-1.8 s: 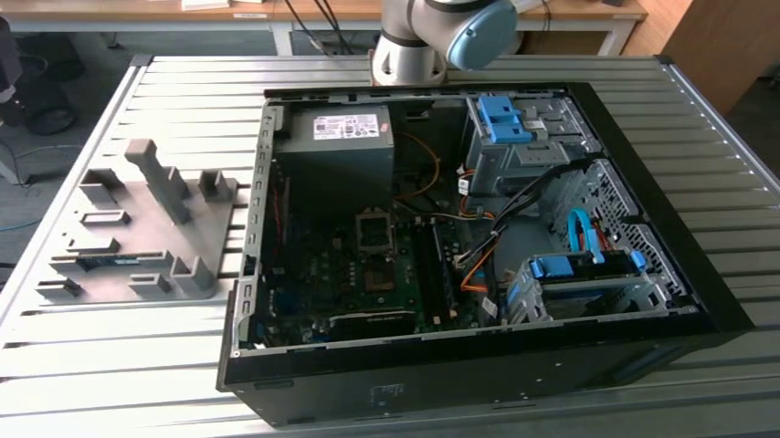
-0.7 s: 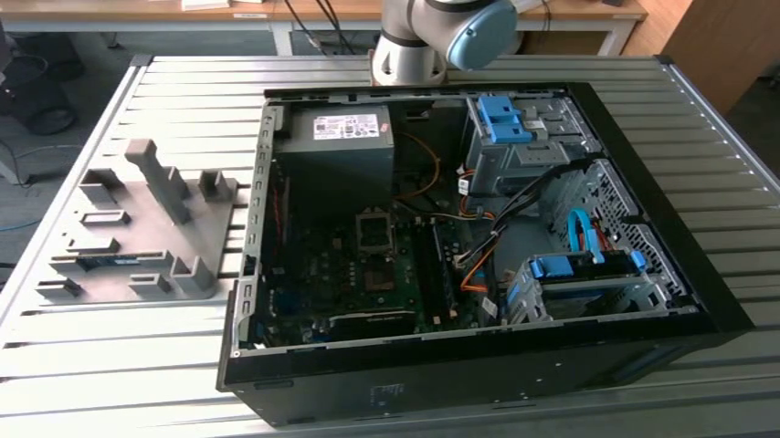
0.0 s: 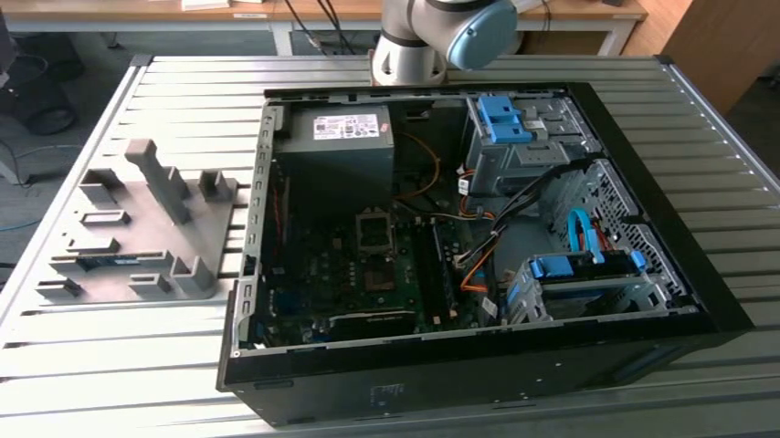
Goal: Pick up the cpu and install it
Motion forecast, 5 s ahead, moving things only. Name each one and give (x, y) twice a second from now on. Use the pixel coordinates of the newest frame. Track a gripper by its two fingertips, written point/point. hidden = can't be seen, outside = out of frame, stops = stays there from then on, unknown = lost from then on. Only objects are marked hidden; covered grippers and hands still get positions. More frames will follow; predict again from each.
square silver CPU: hidden hidden (18, 101) (38, 101) (56, 100) (74, 100) (91, 100) (108, 99) (127, 99) (139, 98) (155, 97)
gripper: (14, 118)/outside (31, 118)/outside (52, 117)/(11, 118) (71, 116)/(31, 117) (89, 115)/(48, 116) (106, 115)/(66, 115) (123, 114)/(82, 114) (138, 113)/(98, 114) (153, 113)/(113, 113) (168, 112)/(129, 113) (184, 111)/(145, 112)

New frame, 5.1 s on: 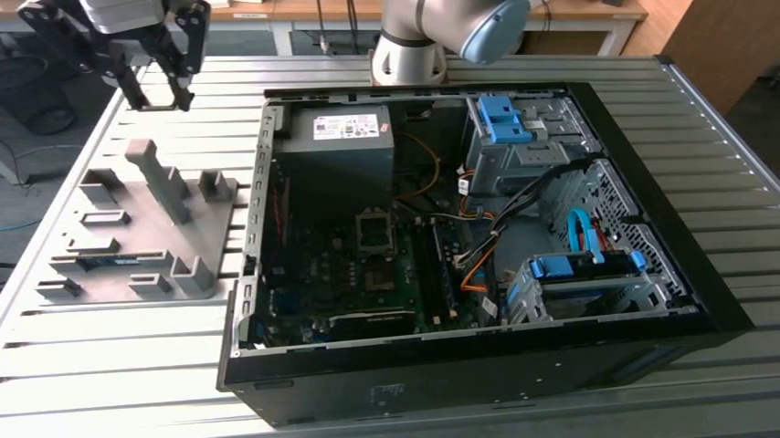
square silver CPU: (158, 97) (180, 97) (195, 97) (212, 97) (229, 97) (245, 96) (263, 96) (280, 96) (298, 96) (323, 95) (338, 95)
gripper: (187, 111)/(148, 112) (204, 111)/(165, 111) (221, 110)/(182, 110) (239, 109)/(200, 109) (255, 109)/(217, 109) (270, 108)/(232, 108) (287, 107)/(249, 107) (303, 107)/(266, 107) (319, 106)/(282, 106) (343, 105)/(306, 105) (360, 105)/(323, 104)

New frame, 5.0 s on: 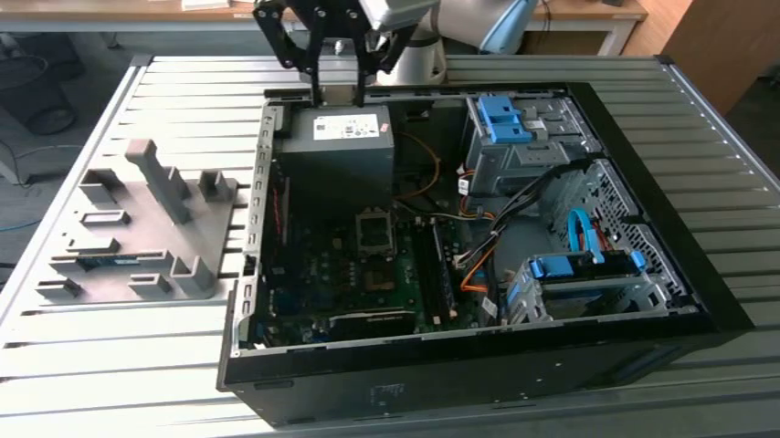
square silver CPU: (338, 95) (353, 95) (369, 94) (385, 94) (401, 94) (414, 94) (427, 94) (442, 93) (455, 92) (455, 96) (455, 105)
gripper: (360, 105)/(323, 104) (375, 104)/(339, 104) (389, 104)/(353, 103) (404, 103)/(368, 103) (418, 103)/(383, 102) (432, 102)/(397, 101) (446, 101)/(411, 101) (461, 101)/(426, 100) (471, 101)/(437, 100) (471, 101)/(437, 100) (474, 109)/(439, 109)

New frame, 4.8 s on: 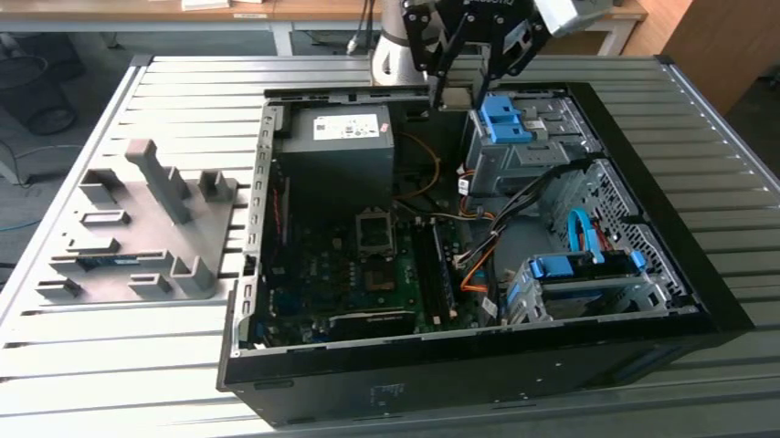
square silver CPU: (456, 99) (454, 114) (452, 129) (447, 143) (440, 149) (435, 155) (433, 161) (432, 167) (431, 174) (425, 178) (419, 181)
gripper: (473, 105)/(438, 104) (474, 119)/(438, 118) (472, 140)/(436, 139) (466, 150)/(430, 150) (456, 156)/(420, 156) (453, 162)/(418, 162) (451, 168)/(417, 168) (450, 174)/(417, 174) (449, 180)/(416, 180) (448, 185)/(415, 185) (443, 190)/(411, 191)

